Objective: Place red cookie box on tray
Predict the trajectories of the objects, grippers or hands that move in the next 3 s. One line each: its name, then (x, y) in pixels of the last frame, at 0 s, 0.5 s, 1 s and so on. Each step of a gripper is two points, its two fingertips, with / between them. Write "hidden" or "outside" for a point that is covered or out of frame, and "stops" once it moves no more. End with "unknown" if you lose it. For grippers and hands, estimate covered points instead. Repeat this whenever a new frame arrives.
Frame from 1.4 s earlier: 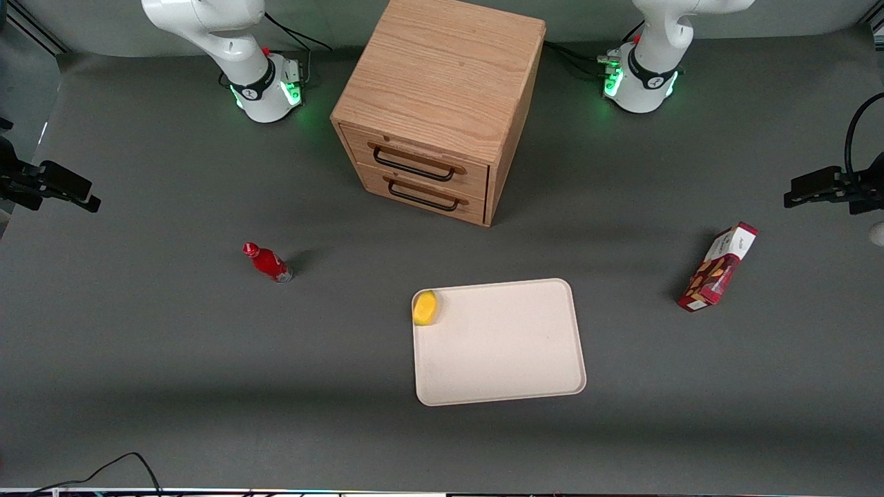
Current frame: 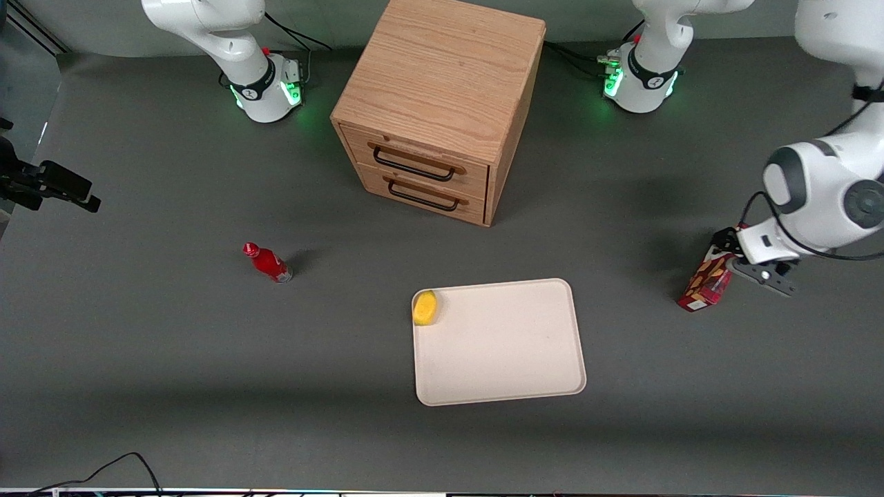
red cookie box: (718, 266) (723, 267) (738, 261) (663, 271) (578, 333) (574, 336) (569, 338)
right gripper: (724, 258)/(716, 242) (729, 257)/(723, 240) (737, 249)/(740, 231) (658, 259)/(655, 243) (579, 321)/(571, 308) (634, 290)/(628, 275) (688, 258)/(685, 242)

